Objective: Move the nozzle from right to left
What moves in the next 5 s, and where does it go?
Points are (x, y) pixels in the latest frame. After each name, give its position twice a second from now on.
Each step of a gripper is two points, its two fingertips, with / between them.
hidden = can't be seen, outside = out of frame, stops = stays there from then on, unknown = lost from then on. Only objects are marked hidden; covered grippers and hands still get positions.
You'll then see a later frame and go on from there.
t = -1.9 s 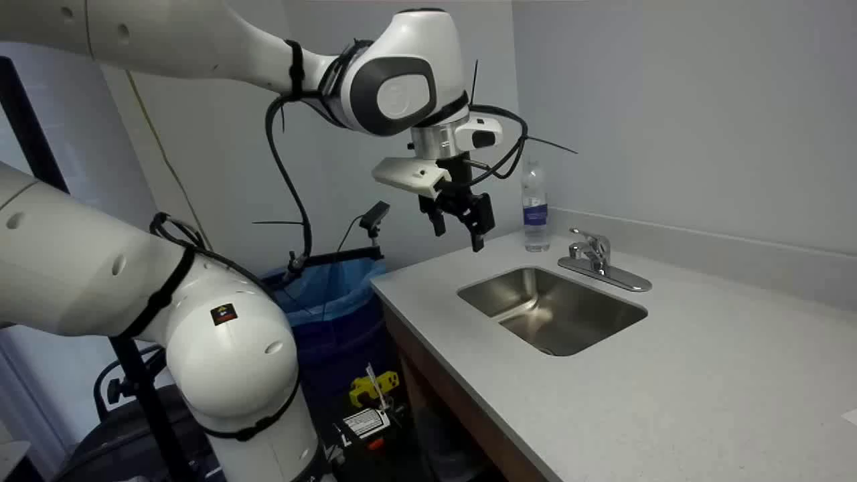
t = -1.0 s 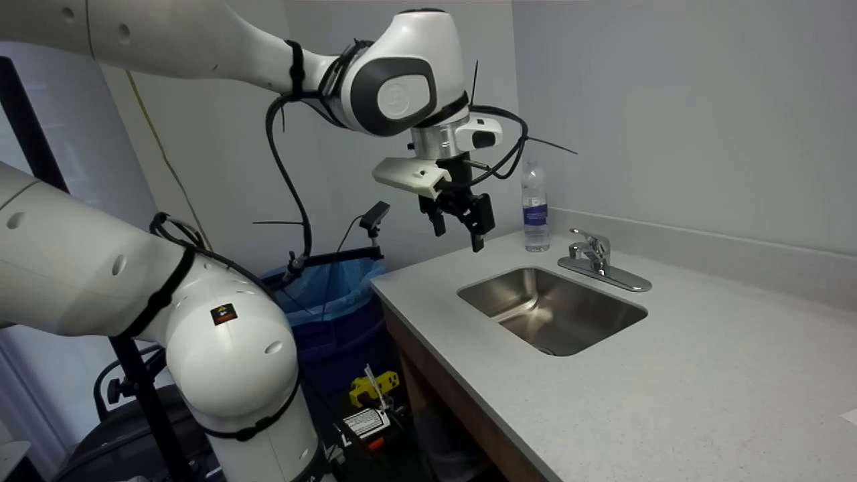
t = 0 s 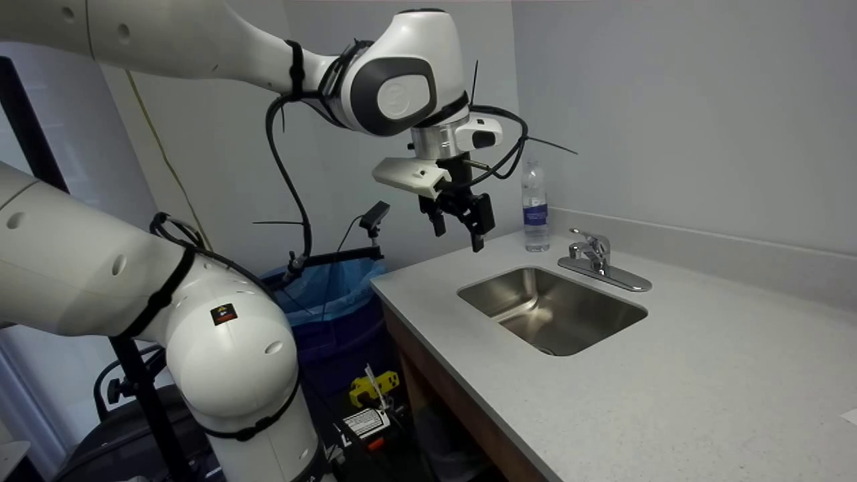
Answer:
gripper: (478, 249)/(443, 235) (478, 249)/(443, 235) (481, 243)/(447, 231) (516, 219)/(482, 211) (523, 219)/(489, 211) (538, 221)/(502, 214) (580, 219)/(540, 213) (600, 234)/(560, 228) (594, 248)/(555, 242) (584, 252)/(546, 245) (578, 250)/(540, 244)

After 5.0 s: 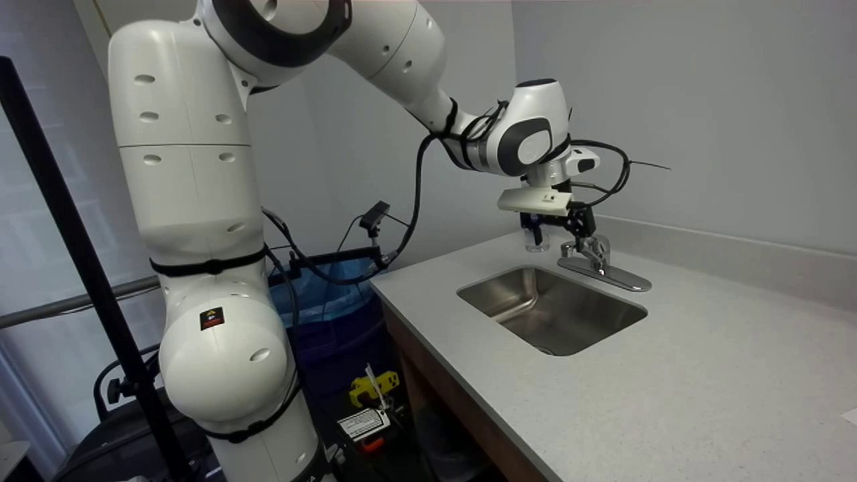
gripper: (578, 250)/(540, 244) (565, 247)/(528, 242) (562, 247)/(526, 241) (562, 246)/(526, 241) (562, 245)/(526, 239) (559, 226)/(523, 221) (545, 194)/(508, 192) (524, 181)/(487, 180) (515, 181)/(479, 180) stops

